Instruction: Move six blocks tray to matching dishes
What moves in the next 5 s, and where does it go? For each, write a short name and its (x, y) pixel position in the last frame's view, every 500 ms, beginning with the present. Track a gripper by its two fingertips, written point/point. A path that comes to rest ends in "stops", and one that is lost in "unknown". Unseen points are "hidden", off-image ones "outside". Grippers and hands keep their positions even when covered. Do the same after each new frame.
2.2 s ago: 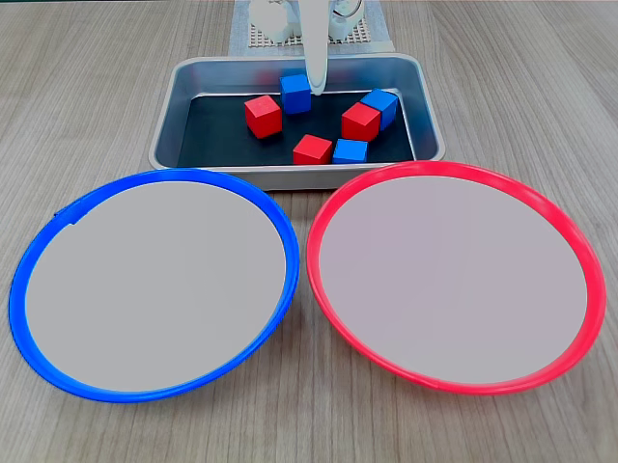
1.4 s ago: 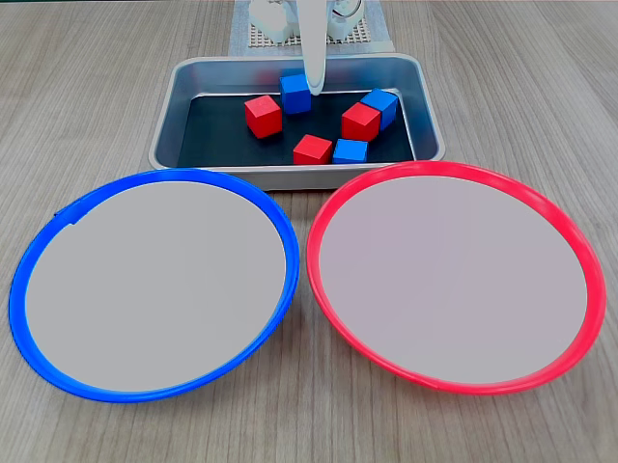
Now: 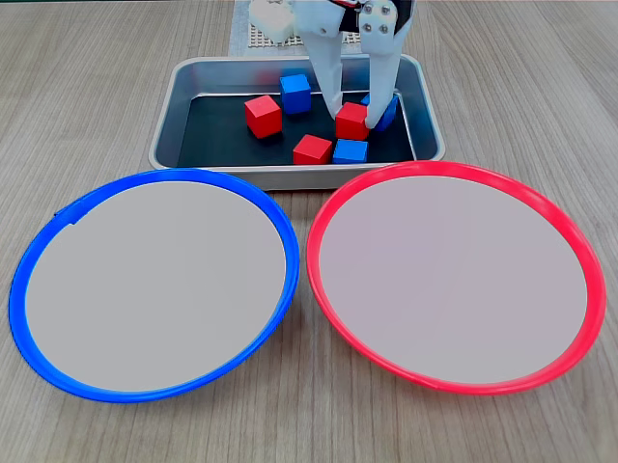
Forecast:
red block: (352, 123) (419, 207) (444, 267) (420, 280) stops
blue block: (379, 111) (378, 110) (378, 110) (378, 110) (367, 103) (296, 137) (159, 244) (178, 319) stops
white robot gripper: (337, 118)/(370, 127) (406, 171)/(470, 182) (400, 154)/(458, 162) (334, 84)/(370, 91) (339, 90)/(387, 101) (278, 131)/(314, 146) (141, 230)/(181, 257) (232, 108)/(245, 107) (292, 117)/(309, 118) (322, 121)/(323, 125) (312, 122)/(311, 142)

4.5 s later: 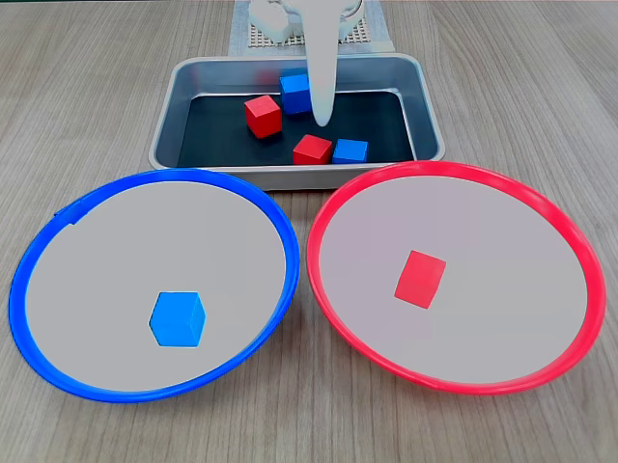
red block: (312, 155) (316, 150) (320, 146) (325, 142) (331, 138) (341, 127) (365, 89) (396, 159) (426, 229) (457, 299) (457, 299)
blue block: (350, 158) (350, 158) (350, 158) (350, 159) (350, 159) (351, 159) (351, 159) (351, 159) (351, 159) (351, 159) (343, 131)
white robot gripper: (322, 121)/(323, 125) (312, 122)/(311, 142) (302, 123)/(299, 158) (310, 122)/(320, 151) (317, 120)/(341, 144) (326, 113)/(360, 132) (345, 82)/(375, 95) (332, 101)/(371, 111) (319, 119)/(368, 126) (306, 138)/(365, 142) (314, 126)/(360, 128)

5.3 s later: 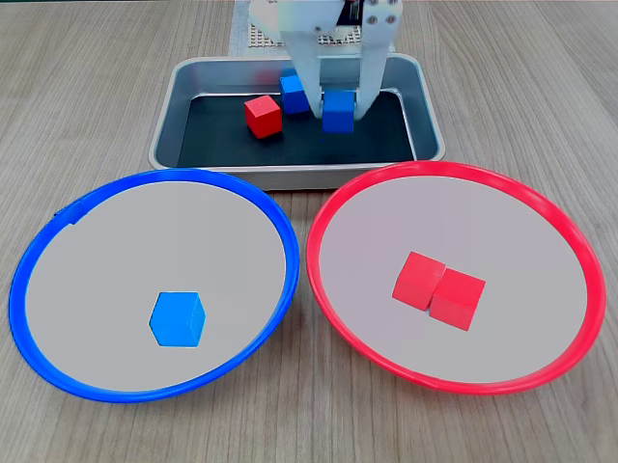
blue block: (338, 112) (242, 136) (161, 270) (150, 287) stops
red block: (263, 117) (263, 117) (263, 117) (263, 117) (263, 117) (273, 111) (334, 131) (435, 235) (454, 256) stops
white robot gripper: (319, 118)/(357, 120) (242, 87)/(269, 104) (194, 126)/(194, 135) (244, 99)/(246, 112) (253, 90)/(273, 121) (261, 100)/(280, 126) (316, 118)/(347, 140) (381, 181)/(427, 195) (276, 68)/(294, 69) (264, 61)/(295, 58) (268, 73)/(315, 66)

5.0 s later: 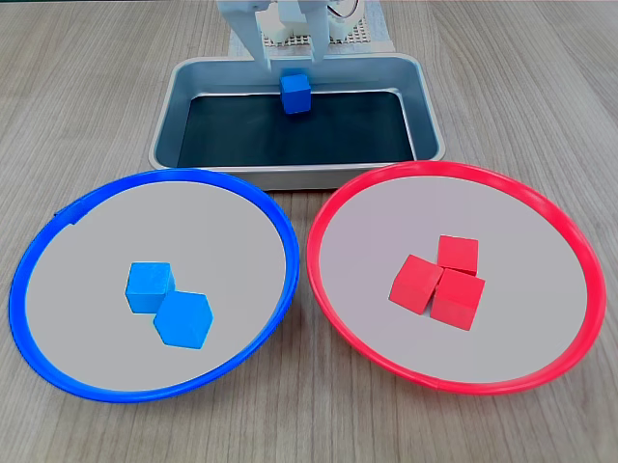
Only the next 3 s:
blue block: (295, 94) (295, 94) (280, 106) (185, 217) (185, 265) stops
white robot gripper: (267, 70)/(315, 65) (270, 102)/(317, 93) (261, 116)/(298, 119) (142, 187)/(167, 200) (152, 174)/(154, 178) (236, 125)/(235, 122) (287, 96)/(284, 89)

